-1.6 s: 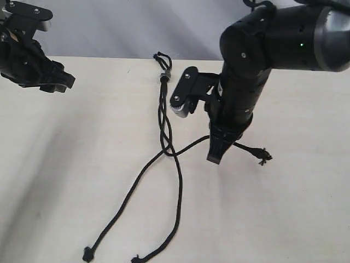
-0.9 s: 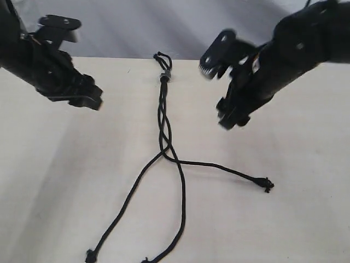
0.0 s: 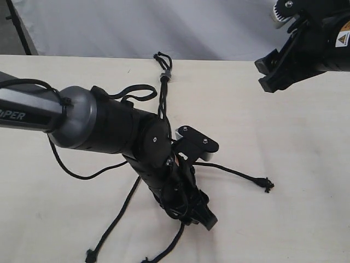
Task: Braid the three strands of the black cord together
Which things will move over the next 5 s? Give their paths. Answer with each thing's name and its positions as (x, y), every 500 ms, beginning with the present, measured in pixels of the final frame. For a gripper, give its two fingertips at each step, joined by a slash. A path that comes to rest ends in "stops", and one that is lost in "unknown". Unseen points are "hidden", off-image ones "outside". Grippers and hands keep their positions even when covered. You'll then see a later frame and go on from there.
black three-strand cord: (166, 157) (165, 157) (164, 158) (162, 161) (165, 167) (166, 171) (164, 172) stops
left gripper: (189, 222)/(213, 225) (173, 205)/(190, 206) (157, 187)/(166, 186) (143, 188)/(150, 186) (168, 210)/(174, 207) (175, 223)/(183, 219) (157, 221)/(168, 217) (133, 201)/(146, 195) (86, 102)/(93, 94) (63, 60)/(69, 50) (63, 60)/(69, 50)
right gripper: (264, 88)/(258, 66) (264, 88)/(258, 66) (264, 88)/(258, 66) (264, 88)/(258, 66) (264, 87)/(258, 65) (264, 86)/(258, 65) (264, 86)/(258, 64) (248, 106)/(242, 83) (172, 206)/(167, 175) (140, 262)/(132, 247) (140, 262)/(133, 259)

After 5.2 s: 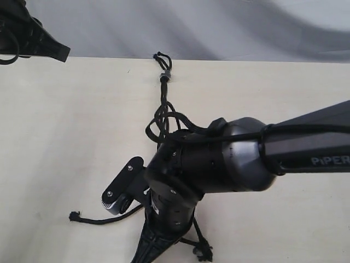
black three-strand cord: (161, 173) (148, 164) (146, 168) (140, 172) (139, 171) (138, 168) stops
left gripper: (63, 60)/(69, 50) (63, 60)/(69, 50) (64, 60)/(69, 50) (64, 60)/(70, 50) (65, 60)/(70, 50) (65, 60)/(70, 50) (64, 61)/(69, 51) (64, 61)/(70, 51) (64, 84)/(74, 72) (83, 133)/(95, 121) (117, 190)/(126, 180)
right gripper: (140, 262)/(133, 262) (162, 235)/(155, 234) (155, 249)/(148, 248) (137, 262)/(128, 262) (140, 262)/(132, 262) (148, 261)/(140, 260) (151, 258)/(143, 257) (150, 242)/(141, 238) (196, 144)/(187, 124) (234, 81)/(226, 53) (249, 73)/(240, 48)

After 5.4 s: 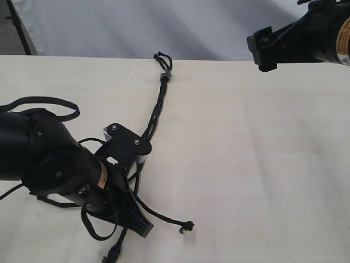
left gripper: (143, 235)/(150, 226) (153, 218)/(161, 209) (131, 178)/(141, 149) (103, 145)/(116, 89) outside outside outside outside outside outside outside
right gripper: (261, 67)/(250, 44) (261, 67)/(250, 44) (261, 67)/(250, 44) (261, 67)/(250, 44) (261, 67)/(250, 44) (261, 67)/(250, 44) (261, 67)/(250, 44) (261, 67)/(250, 44) (261, 67)/(250, 44) (258, 64)/(248, 41) (299, 119)/(274, 72)

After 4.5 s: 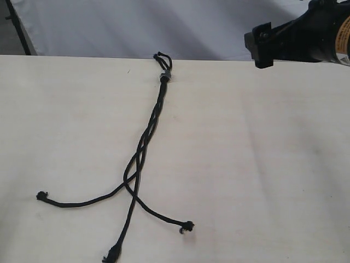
right gripper: (258, 64)/(248, 41) (302, 122)/(276, 74) (324, 216)/(296, 151) (327, 235)/(300, 168) (347, 214)/(342, 151) (349, 218)/(349, 154) (349, 225)/(349, 160) outside outside outside outside

